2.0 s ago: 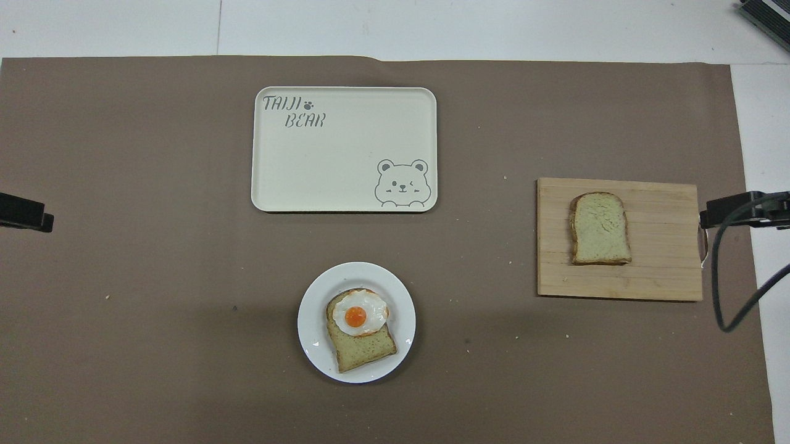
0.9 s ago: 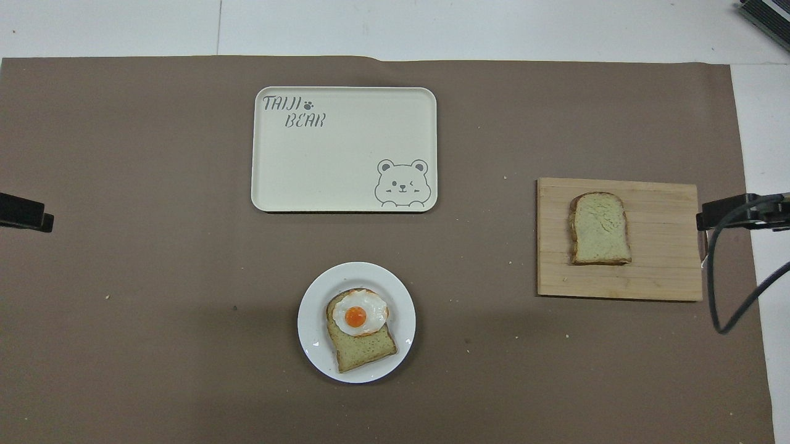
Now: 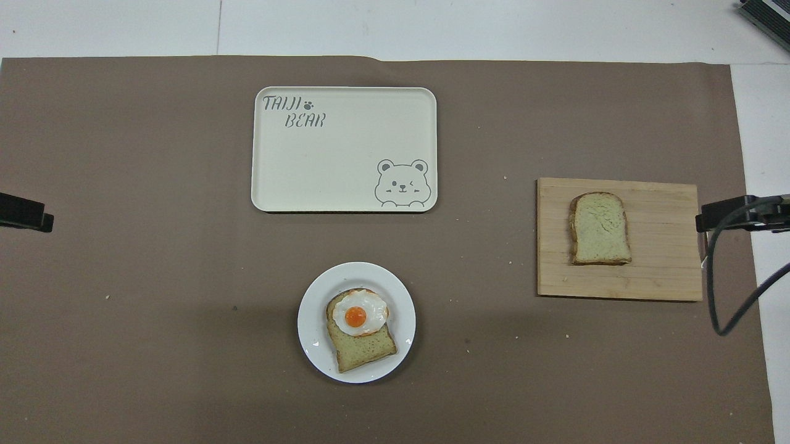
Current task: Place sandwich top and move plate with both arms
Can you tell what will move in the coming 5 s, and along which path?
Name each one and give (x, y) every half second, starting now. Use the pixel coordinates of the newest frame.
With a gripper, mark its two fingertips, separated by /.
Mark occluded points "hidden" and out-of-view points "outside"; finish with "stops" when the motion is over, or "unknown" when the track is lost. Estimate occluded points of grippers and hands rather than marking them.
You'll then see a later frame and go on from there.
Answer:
robot's right gripper: (772, 224)/(702, 223) (772, 224)/(702, 223) (772, 224)/(702, 223) (765, 217)/(696, 219) (736, 198)/(673, 198) (675, 181)/(625, 179) (649, 176)/(606, 176) (638, 188)/(600, 193) (632, 199)/(595, 203) (617, 203)/(599, 205) (612, 204)/(605, 205)

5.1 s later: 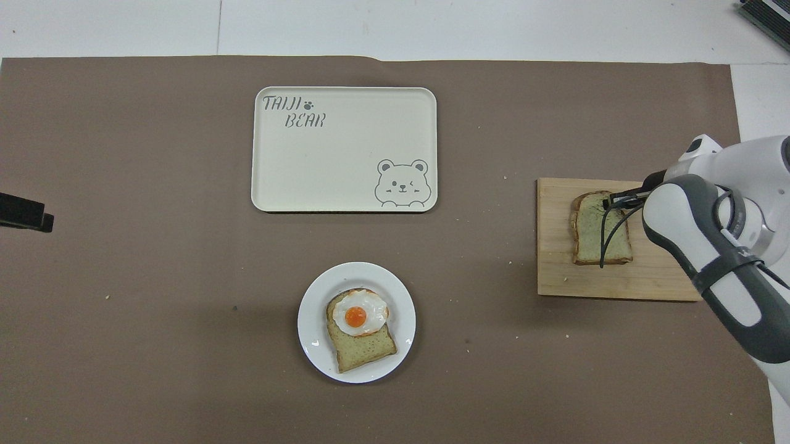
plain bread slice: (601, 227) (602, 225) (600, 228) (535, 250) (460, 279) (392, 296) (351, 308) stops
robot's right gripper: (611, 204)/(605, 204) (613, 199)/(608, 200) (618, 201)/(612, 202) (553, 222)/(547, 222) (480, 247)/(474, 247) (413, 265)/(406, 265) (368, 278)/(361, 279) (367, 286)/(360, 286) (385, 281)/(365, 283) (429, 242)/(386, 253) (502, 197)/(456, 210)

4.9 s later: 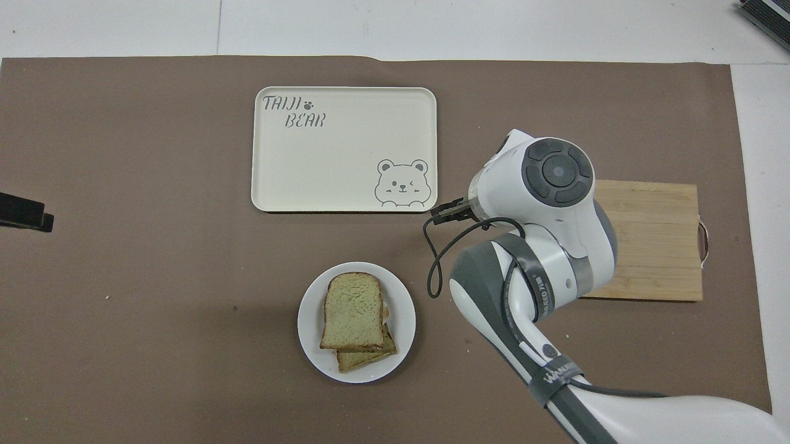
robot's left gripper: (41, 224)/outside (41, 224)/outside (41, 225)/outside (41, 225)/outside (42, 230)/outside (106, 252)/(51, 254) (180, 276)/(144, 273) (249, 288)/(216, 285) (310, 306)/(279, 305) (313, 318)/(292, 316) (317, 328)/(303, 325)
robot's right gripper: (492, 202)/(446, 214) (557, 179)/(505, 190) (619, 168)/(558, 175) (695, 173)/(625, 174) (759, 196)/(685, 190) outside/(754, 192) outside/(742, 215) (762, 236)/(690, 231) (762, 236)/(690, 231) (762, 236)/(690, 231) (766, 232)/(695, 228)

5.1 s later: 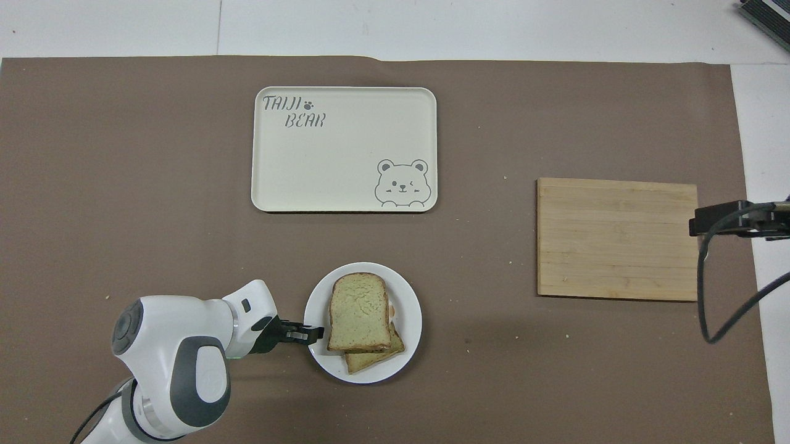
plain bread slice: (359, 312) (359, 312) (347, 298) (332, 280) (320, 248) (319, 214) (325, 165) (340, 154) (346, 145) (336, 142) (336, 142)
round white plate: (363, 322) (363, 321) (348, 308) (333, 291) (323, 259) (321, 226) (328, 180) (341, 167) (347, 157) (342, 153) (342, 153)
bread slice with egg topping: (368, 331) (367, 330) (351, 317) (335, 300) (327, 268) (326, 234) (335, 190) (347, 176) (353, 165) (344, 162) (344, 162)
robot's left gripper: (319, 330)/(307, 328) (319, 329)/(312, 328) (301, 311)/(298, 311) (280, 294)/(279, 294) (266, 266)/(266, 267) (264, 232)/(263, 232) (269, 187)/(269, 188) (286, 172)/(285, 173) (298, 163)/(297, 164) (272, 140)/(255, 154) (213, 157)/(175, 169)

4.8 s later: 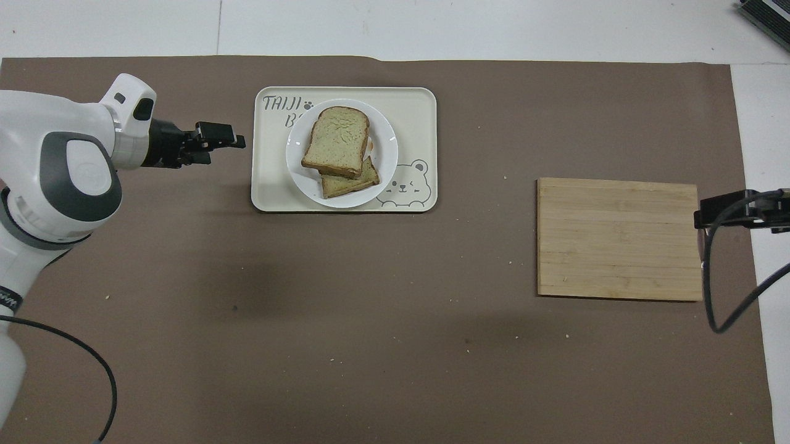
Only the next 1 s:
robot's left gripper: (243, 139)/(213, 156) (164, 182)/(112, 184) (105, 206)/(40, 206)

